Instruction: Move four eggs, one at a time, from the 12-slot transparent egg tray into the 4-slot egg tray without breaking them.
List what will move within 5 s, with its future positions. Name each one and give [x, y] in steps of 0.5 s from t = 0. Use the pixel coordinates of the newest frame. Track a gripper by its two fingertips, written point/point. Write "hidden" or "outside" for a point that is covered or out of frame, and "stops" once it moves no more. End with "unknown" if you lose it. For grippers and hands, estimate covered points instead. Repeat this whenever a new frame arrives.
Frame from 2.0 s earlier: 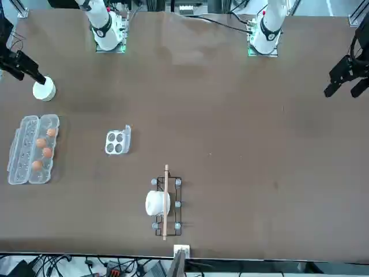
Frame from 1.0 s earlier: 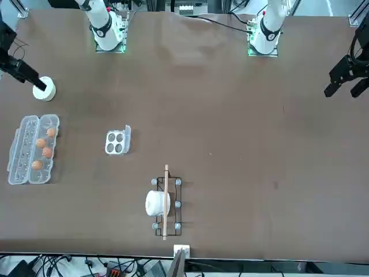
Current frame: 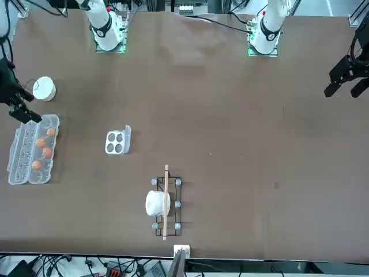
left gripper: [40, 120]/[28, 122] [39, 130]/[25, 132] [42, 130]/[30, 137] [46, 126]/[38, 139] [51, 123]/[45, 141] [52, 122]/[48, 141] [52, 122]/[48, 141] [53, 123]/[49, 141] stops

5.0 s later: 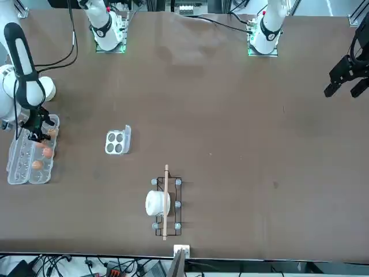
brown egg: [51, 133] [51, 133] [51, 133] [51, 133] [49, 133] [53, 133] [64, 134] [76, 136] [101, 138] [114, 138] [116, 138]
left gripper: [54, 124]/[51, 138] [55, 124]/[51, 139] [55, 125]/[51, 140] [55, 126]/[52, 139] [52, 126]/[49, 139] [55, 126]/[52, 140] [67, 127]/[64, 141] [79, 128]/[77, 143] [102, 131]/[101, 144] [115, 132]/[114, 145] [117, 132]/[116, 144]

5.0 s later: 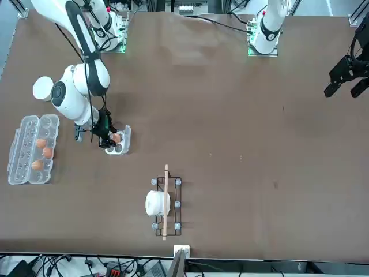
left gripper: [117, 132]/[116, 144] [119, 131]/[118, 144] [121, 130]/[120, 143] [119, 129]/[119, 145] [111, 128]/[111, 149] [87, 128]/[87, 149] [64, 129]/[65, 149] [45, 133]/[46, 152] [42, 139]/[42, 158] [44, 142]/[43, 161] [48, 144]/[46, 163]

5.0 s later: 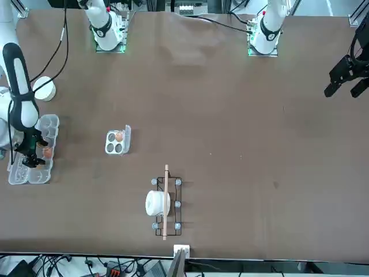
brown egg: [47, 152] [47, 152] [47, 152] [44, 152] [39, 151] [49, 151] [74, 152] [96, 152] [107, 149] [116, 147] [117, 147]
left gripper: [48, 144]/[46, 163] [49, 144]/[47, 162] [50, 146]/[48, 160] [46, 145]/[44, 159] [40, 143]/[38, 158] [50, 143]/[48, 157] [76, 144]/[73, 159] [97, 144]/[95, 159] [108, 142]/[107, 156] [117, 141]/[115, 154] [117, 140]/[116, 152]

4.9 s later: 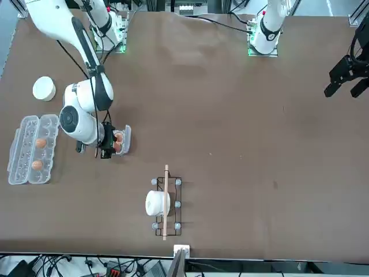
left gripper: [117, 140]/[116, 152] [116, 140]/[116, 152] [97, 137]/[97, 156] [68, 135]/[68, 156] [42, 137]/[42, 157] [36, 144]/[36, 163] [36, 150]/[35, 169] [37, 155]/[35, 174] [40, 156]/[38, 175] stops

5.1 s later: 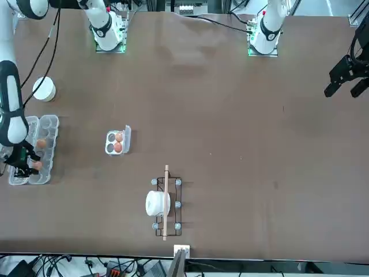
brown egg: [37, 166] [32, 162] [39, 149] [76, 147] [97, 144] [102, 141] [108, 136] stops
left gripper: [40, 159]/[38, 173] [35, 155]/[33, 169] [42, 141]/[40, 156] [78, 139]/[76, 154] [99, 137]/[97, 151] [105, 134]/[103, 147] [111, 129]/[108, 143] [112, 128]/[110, 141] [107, 126]/[105, 142] [101, 124]/[99, 142] [96, 122]/[95, 143]

